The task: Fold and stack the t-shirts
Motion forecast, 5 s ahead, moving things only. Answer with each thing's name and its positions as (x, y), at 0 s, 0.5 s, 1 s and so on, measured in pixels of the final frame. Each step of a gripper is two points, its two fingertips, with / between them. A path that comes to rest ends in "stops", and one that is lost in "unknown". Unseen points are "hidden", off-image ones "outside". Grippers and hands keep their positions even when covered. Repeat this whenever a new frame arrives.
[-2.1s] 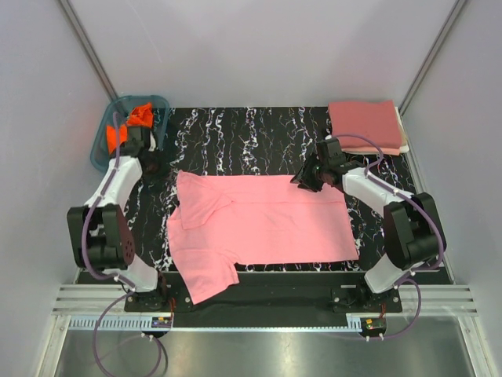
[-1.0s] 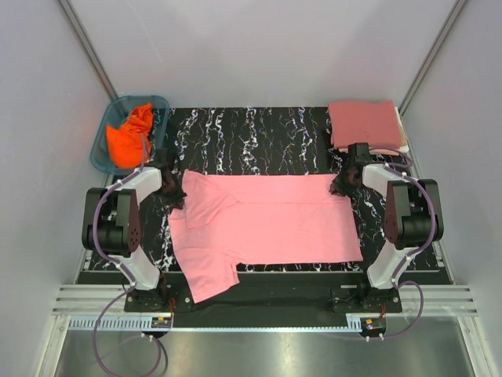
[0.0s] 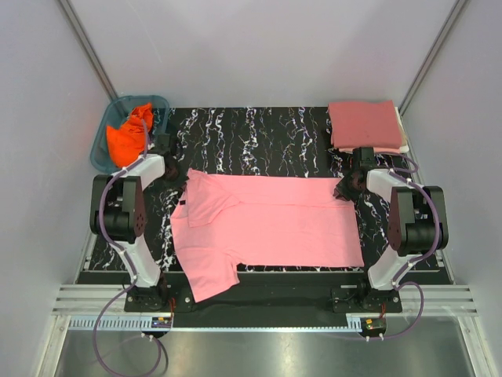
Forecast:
robot's left gripper: (183, 190)/(183, 189) (176, 186)/(179, 184) (180, 215)/(188, 211) (185, 221)/(193, 217) (189, 223)/(195, 220) (196, 201)/(196, 201) (201, 182)/(201, 182) (203, 176)/(203, 176) (203, 175)/(203, 175) (204, 176)/(204, 176) (198, 179)/(198, 179)
robot's right gripper: (335, 194)/(337, 196) (337, 188)/(341, 191) (287, 185)/(295, 189) (278, 188)/(286, 192) (276, 189)/(283, 193) (258, 194)/(266, 198) (230, 200)/(238, 202) (221, 203)/(228, 205) (217, 204)/(224, 207) (221, 202)/(222, 202) (226, 201)/(226, 201)

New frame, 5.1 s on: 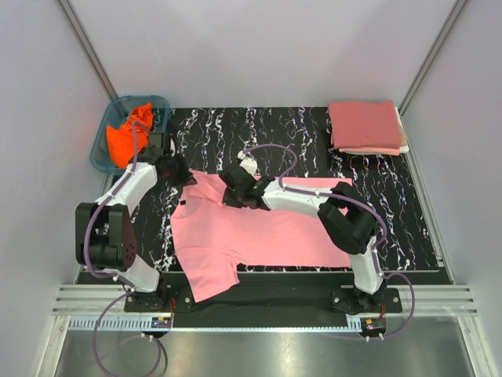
robot's left gripper: (195, 182)/(195, 182) (194, 200)/(194, 200) (193, 207)/(193, 207) (192, 219)/(192, 219) (192, 219)/(192, 219) (190, 212)/(190, 212) (192, 225)/(192, 225) (184, 201)/(192, 198) (190, 169)/(200, 168) (193, 171)/(199, 171) (190, 170)/(191, 170)
robot's right gripper: (225, 201)/(225, 201) (228, 210)/(229, 210) (230, 212)/(236, 212) (233, 216)/(239, 216) (236, 219)/(238, 219) (238, 217)/(238, 217) (242, 221)/(242, 221) (241, 220)/(245, 220) (265, 194)/(269, 195) (293, 188)/(296, 189) (304, 191)/(306, 192)

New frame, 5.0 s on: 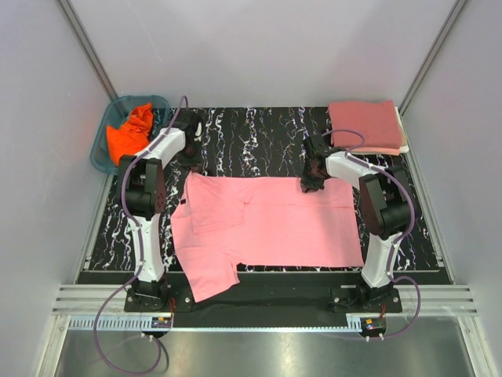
pink t-shirt: (260, 226) (260, 223) (261, 222) (261, 222) (261, 222) (261, 220) (262, 209) (263, 208) stops
robot's left gripper: (191, 171)/(192, 171) (180, 169)/(184, 168) (177, 165)/(185, 163) (202, 169)/(209, 169) (191, 199)/(197, 198) (190, 195)/(197, 194) (189, 186)/(197, 185) (181, 215)/(193, 211) (190, 259)/(201, 252) (198, 256)/(198, 256) (205, 233)/(205, 233)
robot's right gripper: (304, 190)/(305, 191) (307, 189)/(309, 190) (309, 188)/(312, 189) (305, 185)/(308, 186) (328, 199)/(330, 201) (339, 198)/(341, 199) (338, 186)/(340, 188) (337, 179)/(341, 182) (332, 186)/(336, 188) (340, 195)/(345, 199) (359, 223)/(364, 232)

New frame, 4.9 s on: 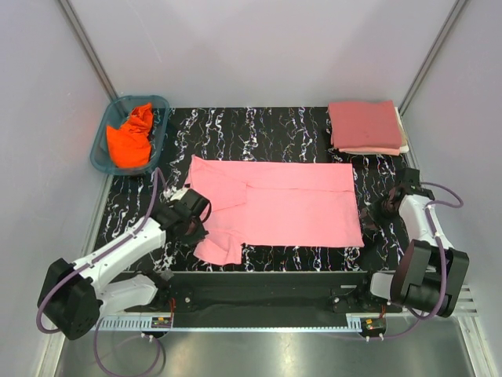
pink t-shirt: (265, 206) (266, 205) (266, 205) (267, 204) (267, 203) (268, 199) (268, 193) stops
robot's left gripper: (201, 238)/(201, 238) (214, 231)/(214, 231) (217, 232)/(217, 232) (216, 224)/(216, 224) (212, 213)/(212, 213) (206, 194)/(206, 194) (200, 184)/(200, 184) stops
robot's right gripper: (360, 217)/(364, 224) (356, 229)/(361, 238) (357, 236)/(362, 245) (356, 238)/(361, 246) (359, 243)/(359, 243) (358, 230)/(358, 230) (358, 227)/(358, 227) (357, 221)/(364, 230) (355, 235)/(360, 243) (358, 235)/(362, 242) (360, 235)/(360, 235)

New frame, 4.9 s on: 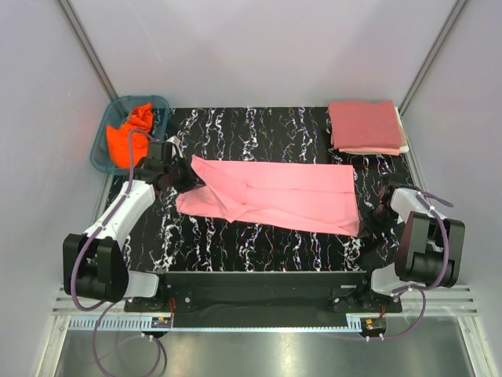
robot's left gripper: (204, 184)/(204, 184) (200, 173)/(200, 173) (191, 175)/(191, 175) (192, 179)/(192, 179) (191, 179)/(191, 179) (192, 180)/(192, 180) (193, 180)/(193, 180) (195, 178)/(195, 178) (197, 168)/(197, 168) (199, 168)/(199, 168) (202, 163)/(204, 162)
robot's right gripper: (359, 236)/(359, 236) (359, 215)/(359, 215) (359, 208)/(359, 208) (352, 201)/(352, 201) (357, 196)/(357, 196) (354, 194)/(354, 194) (353, 188)/(357, 192) (350, 193)/(353, 195) (349, 199)/(352, 201) stops

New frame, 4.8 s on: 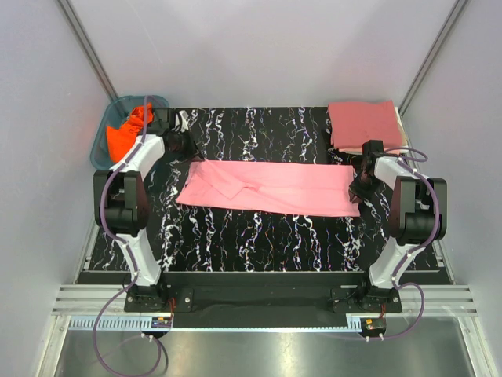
pink t-shirt: (269, 186) (269, 186) (269, 187) (270, 189) (270, 189) (275, 191) (277, 192) stops
robot's left gripper: (203, 159)/(203, 159) (192, 163)/(196, 162) (190, 199)/(193, 198) (179, 205)/(182, 204) (197, 199)/(201, 197) (195, 188)/(202, 184) (199, 157)/(209, 155) (197, 157)/(202, 157) (197, 155)/(197, 155) (200, 148)/(200, 148) (195, 149)/(197, 148)
robot's right gripper: (351, 200)/(353, 201) (351, 193)/(354, 195) (349, 210)/(350, 211) (351, 212)/(353, 213) (355, 215)/(356, 216) (363, 217)/(365, 219) (361, 181)/(364, 184) (351, 187)/(353, 189) stops

